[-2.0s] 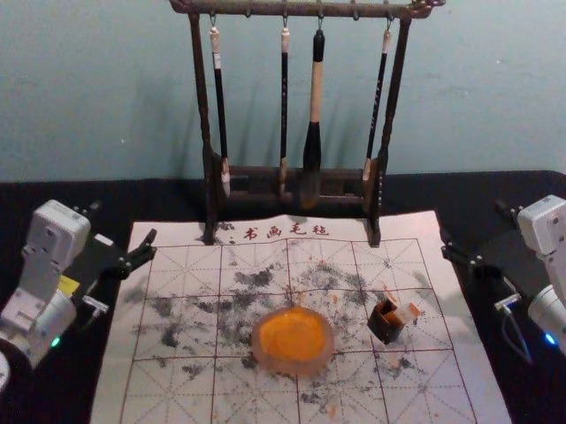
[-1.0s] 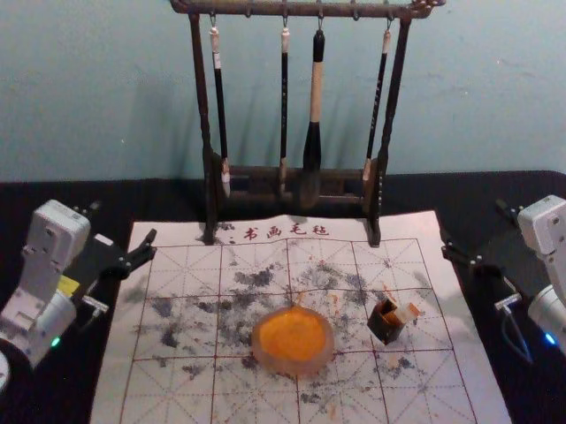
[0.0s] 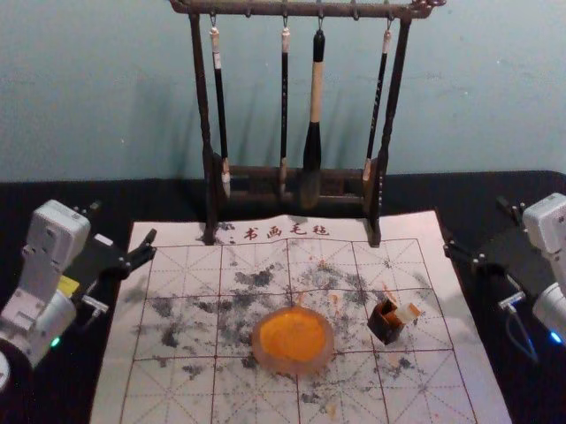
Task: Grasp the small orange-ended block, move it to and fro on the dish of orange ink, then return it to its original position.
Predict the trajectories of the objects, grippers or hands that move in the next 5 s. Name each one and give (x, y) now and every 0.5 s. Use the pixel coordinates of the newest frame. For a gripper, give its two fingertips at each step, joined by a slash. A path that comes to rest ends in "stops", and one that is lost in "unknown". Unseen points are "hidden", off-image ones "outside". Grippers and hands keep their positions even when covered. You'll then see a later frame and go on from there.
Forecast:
robot's right gripper: (447, 228)/(498, 199) (453, 258)/(502, 223) (424, 313)/(464, 272) (403, 330)/(437, 291) (396, 325)/(429, 288) (392, 328)/(424, 292) (393, 328)/(425, 292) (396, 322)/(419, 296) (406, 314)/(414, 305) stops

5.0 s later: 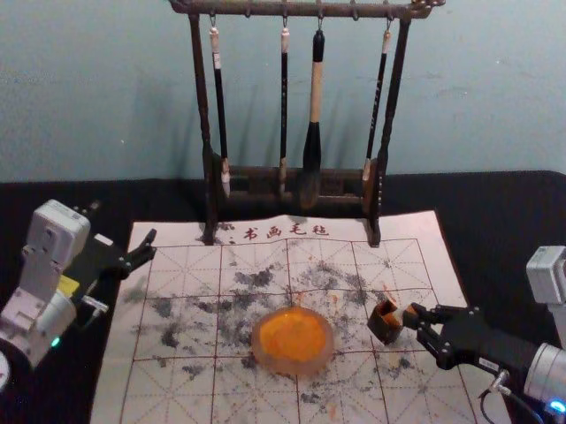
orange-ended ink block: (400, 316) (402, 303) (404, 289) (372, 275) (332, 291) (311, 299) (309, 315) (302, 334) (295, 334) (295, 323) (307, 318)
robot's right gripper: (408, 312)/(412, 308) (411, 306)/(415, 302) (418, 282)/(421, 278) (381, 268)/(384, 262) (337, 282)/(340, 277) (316, 289)/(318, 283) (310, 306)/(312, 300) (303, 325)/(304, 319) (296, 324)/(297, 317) (295, 313)/(297, 307) (307, 306)/(309, 300)

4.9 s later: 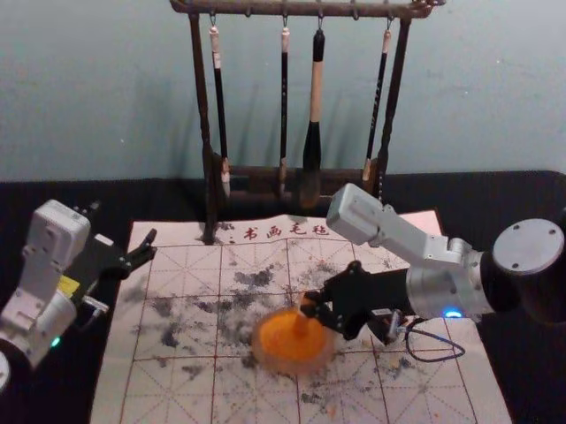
orange-ended ink block: (304, 315) (316, 330) (306, 343) (297, 333) (307, 317) (316, 320) (314, 326) (306, 326) (301, 325) (313, 322) (316, 333)
robot's right gripper: (305, 305)/(306, 299) (316, 320)/(318, 314) (305, 332)/(307, 326) (297, 323)/(299, 317) (304, 299)/(306, 293) (317, 308)/(318, 302) (314, 325)/(316, 319) (302, 326)/(303, 319) (303, 312)/(304, 306) (315, 308)/(317, 302) (317, 324)/(318, 318)

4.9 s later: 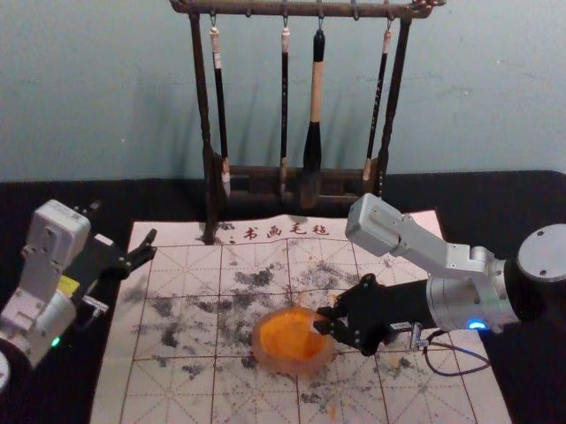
orange-ended ink block: (317, 331) (308, 339) (302, 328) (313, 321) (314, 333) (312, 323) (347, 312) (382, 301) (403, 298) (402, 304) (400, 303)
robot's right gripper: (317, 321)/(319, 315) (308, 329)/(309, 323) (304, 318)/(305, 312) (315, 311)/(317, 305) (314, 323)/(315, 316) (312, 314)/(313, 308) (348, 293)/(349, 287) (400, 277)/(403, 272) (409, 288)/(412, 283) stops

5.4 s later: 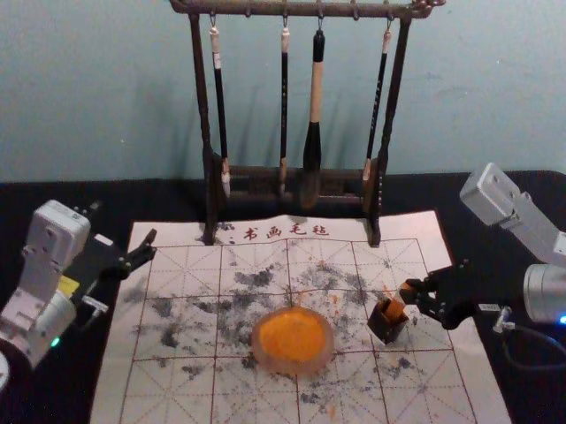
orange-ended ink block: (398, 302) (396, 308) (395, 313) (394, 314) (394, 314) (395, 313) (398, 313) stops
robot's right gripper: (405, 291)/(407, 286) (400, 300)/(403, 295) (397, 307)/(400, 302) (396, 310)/(398, 305) (396, 310)/(398, 304) (390, 316)/(399, 298) (385, 327)/(404, 288) (384, 331)/(406, 285) (395, 269)/(428, 225) (448, 257)/(496, 223) (459, 280)/(509, 251)

